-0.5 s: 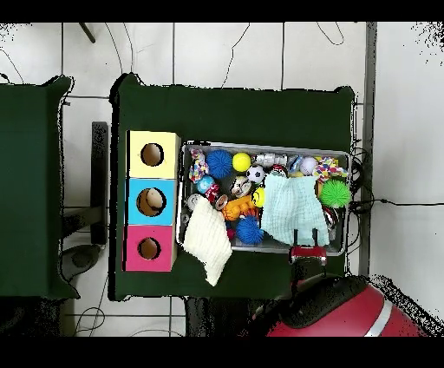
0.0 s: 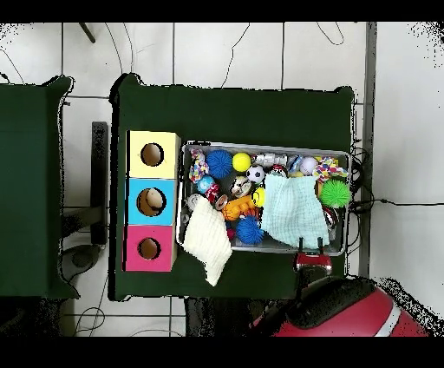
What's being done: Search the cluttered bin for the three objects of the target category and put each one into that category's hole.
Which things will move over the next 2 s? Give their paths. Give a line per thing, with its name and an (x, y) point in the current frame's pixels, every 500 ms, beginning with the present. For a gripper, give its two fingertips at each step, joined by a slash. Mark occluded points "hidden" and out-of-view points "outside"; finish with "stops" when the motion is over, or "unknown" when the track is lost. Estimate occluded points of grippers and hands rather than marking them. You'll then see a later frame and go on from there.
gripper: (307, 238)/(320, 238) (311, 243)/(325, 244) (312, 246)/(325, 247) (310, 245)/(324, 246) (314, 241)/(328, 243)

